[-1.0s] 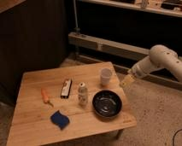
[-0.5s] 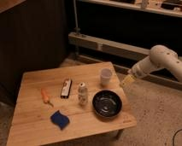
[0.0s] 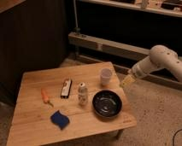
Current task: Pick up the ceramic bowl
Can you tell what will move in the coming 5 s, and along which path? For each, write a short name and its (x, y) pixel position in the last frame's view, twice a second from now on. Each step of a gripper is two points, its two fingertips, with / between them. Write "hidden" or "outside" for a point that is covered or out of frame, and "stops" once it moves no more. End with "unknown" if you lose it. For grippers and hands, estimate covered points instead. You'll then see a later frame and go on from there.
robot's right gripper: (120, 85)/(127, 73) (120, 85)/(127, 73) (120, 85)/(127, 73) (120, 85)/(126, 73) (120, 85)/(126, 73) (120, 85)/(127, 73) (121, 95)/(129, 83) (120, 99)/(127, 89) (114, 101)/(120, 91) (112, 103)/(117, 93) (113, 103)/(118, 92)

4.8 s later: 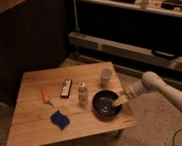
black ceramic bowl: (107, 104) (107, 104) (107, 104) (107, 104) (108, 107) (113, 118) (111, 117) (112, 117) (117, 116) (122, 114) (123, 113)
robot's right gripper: (113, 104)/(118, 93) (113, 103)/(116, 93) (113, 106)/(116, 95) (115, 109)/(118, 98) (115, 106)/(117, 101) (114, 104)/(115, 103) (113, 103)/(113, 103) (113, 103)/(113, 103) (119, 103)/(119, 103) (123, 102)/(123, 102) (125, 99)/(125, 98)

